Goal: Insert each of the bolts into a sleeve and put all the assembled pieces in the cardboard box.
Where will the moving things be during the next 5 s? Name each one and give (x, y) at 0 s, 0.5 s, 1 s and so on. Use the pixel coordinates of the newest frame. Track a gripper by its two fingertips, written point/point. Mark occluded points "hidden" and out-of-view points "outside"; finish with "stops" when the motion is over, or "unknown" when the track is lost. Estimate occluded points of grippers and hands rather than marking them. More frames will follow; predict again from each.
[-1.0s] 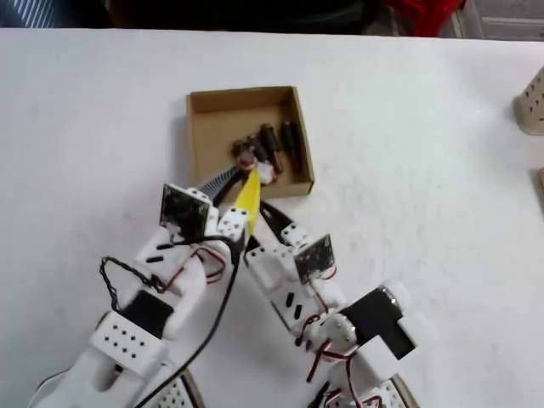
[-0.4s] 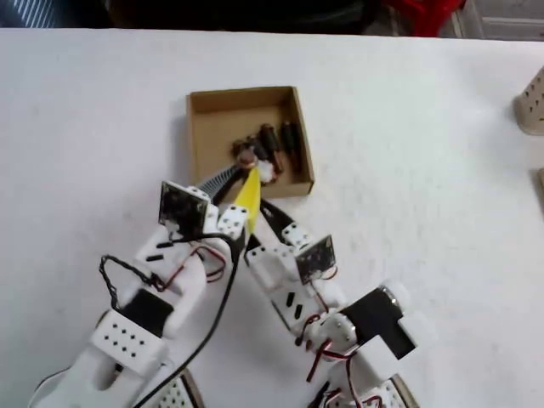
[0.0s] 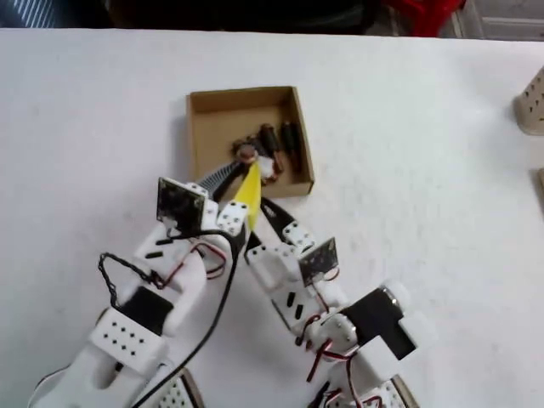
copper bolt: (247, 157) (251, 159) (251, 175) (255, 192) (256, 194) (256, 196) (271, 189) (291, 160) (288, 143) hidden hidden
black sleeve: hidden hidden hidden (255, 203) (255, 203) (255, 204) (270, 197) (290, 169) (288, 150) hidden hidden
left gripper: (242, 160)/(257, 161) (246, 164)/(260, 164) (244, 177)/(259, 180) (226, 192)/(286, 216) (193, 166)/(244, 178) (160, 160)/(182, 159) (143, 206)/(148, 206) (146, 242)/(153, 243) (146, 250)/(153, 251) stops
right gripper: (245, 201)/(261, 198) (246, 200)/(262, 197) (247, 201)/(263, 198) (247, 199)/(264, 195) (247, 198)/(264, 193) (248, 200)/(264, 195) (263, 193)/(279, 189) (283, 167)/(300, 164) (280, 146)/(296, 142) (275, 142)/(290, 138) (267, 144)/(284, 140)

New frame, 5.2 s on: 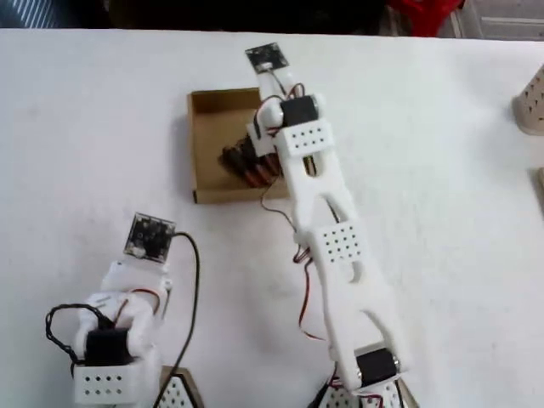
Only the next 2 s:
right gripper: (264, 145)/(282, 141) (311, 113)/(328, 110) (333, 174)/(346, 172) (356, 235)/(365, 234) (369, 272)/(376, 271)

